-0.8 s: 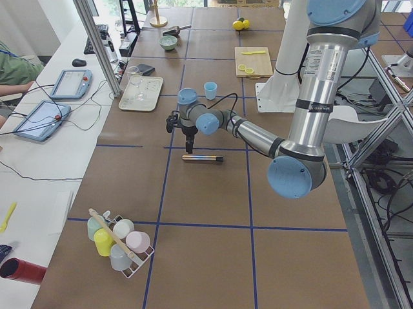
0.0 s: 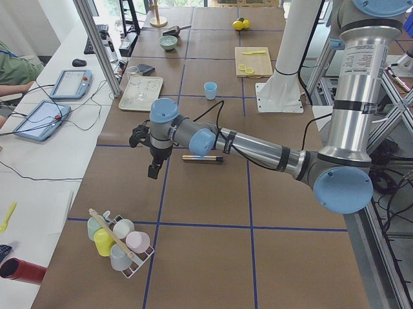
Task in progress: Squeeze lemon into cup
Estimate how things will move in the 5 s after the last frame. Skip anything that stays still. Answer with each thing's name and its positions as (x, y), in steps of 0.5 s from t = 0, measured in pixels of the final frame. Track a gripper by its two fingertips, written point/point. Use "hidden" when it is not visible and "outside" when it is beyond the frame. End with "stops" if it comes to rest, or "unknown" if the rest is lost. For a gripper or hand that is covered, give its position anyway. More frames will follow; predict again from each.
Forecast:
robot's left gripper: (155, 177)/(164, 159) (155, 208)/(165, 188) (163, 233)/(171, 209) (175, 229)/(179, 205) stops
robot's right gripper: outside outside outside outside (210, 1)/outside (213, 4)/outside (213, 8)/(215, 3) (211, 8)/(212, 3) (209, 7)/(210, 2) stops

